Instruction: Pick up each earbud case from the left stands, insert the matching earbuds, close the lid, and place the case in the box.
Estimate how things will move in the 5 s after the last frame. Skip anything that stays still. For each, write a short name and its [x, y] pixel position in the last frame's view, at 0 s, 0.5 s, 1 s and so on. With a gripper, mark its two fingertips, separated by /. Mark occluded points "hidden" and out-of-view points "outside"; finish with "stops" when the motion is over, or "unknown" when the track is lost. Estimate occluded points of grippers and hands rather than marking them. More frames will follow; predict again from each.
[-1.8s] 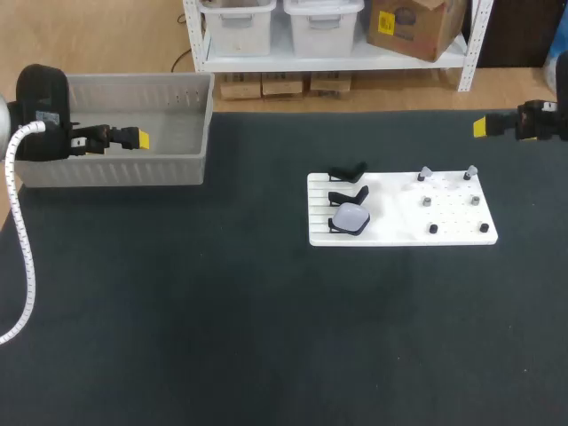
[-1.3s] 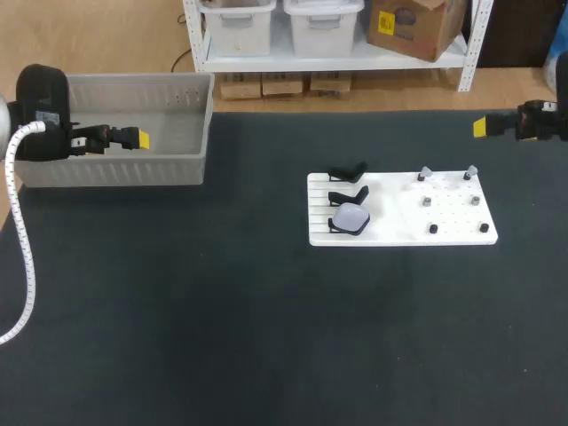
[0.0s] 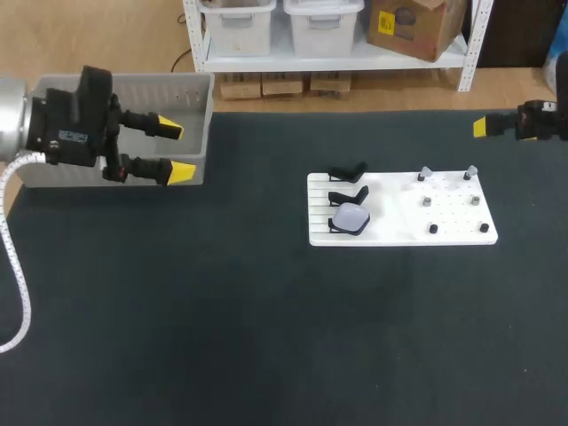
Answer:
robot's left gripper: [181, 134]/[191, 170] [190, 133]/[184, 173] [228, 168]/[225, 207] [269, 181]/[265, 221] [302, 191]/[300, 229] [317, 200]/[316, 237] [325, 203]/[323, 231] [335, 207]/[333, 232] [342, 208]/[340, 231] [345, 212]/[344, 229] [348, 214]/[347, 223]

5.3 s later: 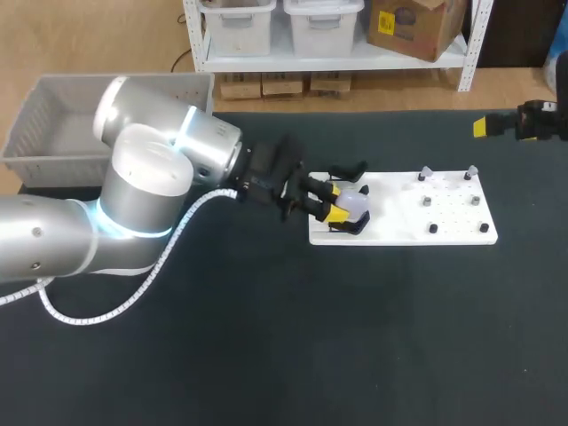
lavender earbud case: [351, 205] [340, 183] [342, 178] [341, 178] [341, 178] [341, 178] [341, 178] [341, 178] [341, 178] [344, 180] [347, 181]
robot's left gripper: [348, 205]/[347, 215] [340, 184]/[338, 195] stops
robot's right gripper: [477, 132]/[516, 135] [477, 132]/[516, 135] [477, 132]/[516, 135] [477, 132]/[516, 134] [462, 156]/[498, 153] [415, 198]/[450, 186] [354, 209]/[389, 197] [338, 199]/[374, 193] [343, 192]/[380, 190] [344, 185]/[382, 183] [354, 159]/[392, 156]

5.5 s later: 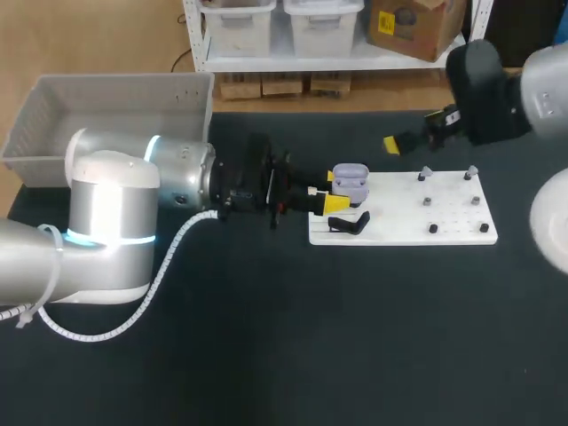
robot's right gripper: [390, 145]/[427, 125] [440, 148]/[478, 123] [455, 165]/[497, 140] [454, 166]/[497, 141] [457, 178]/[497, 148] [457, 182]/[493, 152] [467, 174]/[485, 158] [469, 178]/[485, 164] [469, 177]/[481, 167] [471, 175]/[478, 170] [474, 165]/[481, 160]

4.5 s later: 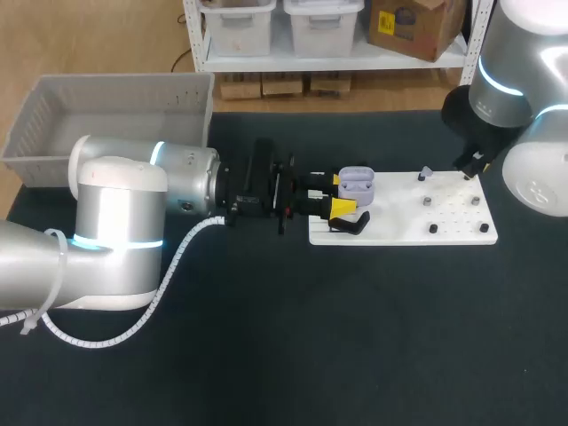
lavender earbud: hidden hidden [486, 159] [482, 155] [477, 149] [462, 154] [447, 157] [429, 158] [396, 159] [368, 163] [358, 173]
robot's right gripper: [471, 175]/[478, 170] [474, 165]/[481, 160] [478, 163]/[488, 159] [478, 162]/[487, 158] [475, 152]/[486, 148] [459, 156]/[471, 154] [444, 159]/[457, 157] [431, 157]/[444, 157] [392, 159]/[405, 160] [367, 163]/[379, 165] [356, 176]/[368, 177]

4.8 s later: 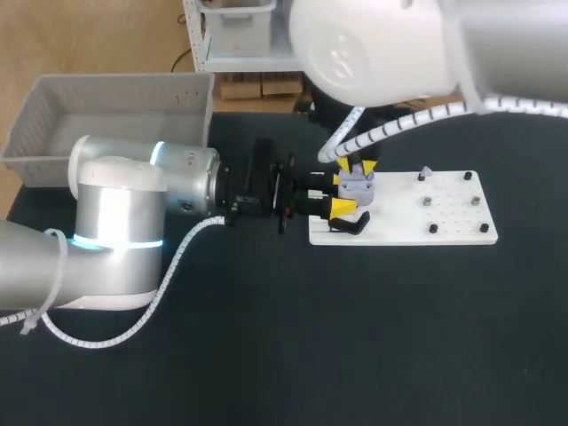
lavender earbud: [357, 171] [361, 175] [362, 177] [363, 180] [364, 183] stops
robot's right gripper: [357, 172]/[369, 173] [361, 176]/[373, 177] [361, 179]/[373, 180] [362, 179]/[374, 180] [363, 181]/[375, 182] [348, 175]/[381, 179] [406, 151]/[435, 152] [446, 142]/[469, 146] [432, 158]/[458, 162] [413, 162]/[458, 172] [410, 161]/[463, 172]

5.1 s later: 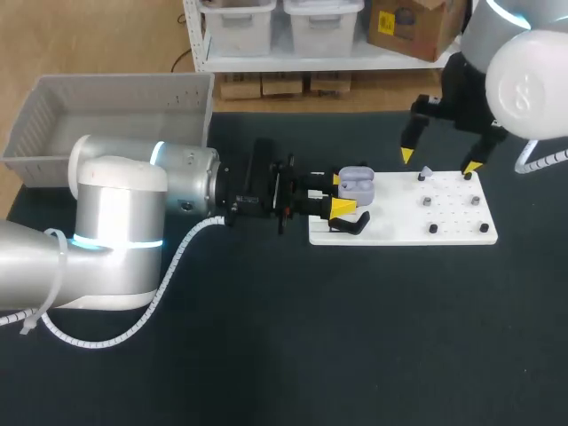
lavender earbud: [426, 172] [426, 172] [426, 172] [426, 172] [426, 172] [426, 172] [427, 173] [427, 171] [435, 146] hidden hidden
robot's right gripper: [410, 161]/[462, 171] [404, 161]/[455, 167] [411, 166]/[455, 172] [419, 170]/[440, 173] [422, 172]/[437, 175] [420, 175]/[435, 178] [423, 177]/[432, 179] [423, 175]/[432, 176] [430, 151]/[439, 152] [440, 115]/[450, 115] [445, 104]/[455, 103]

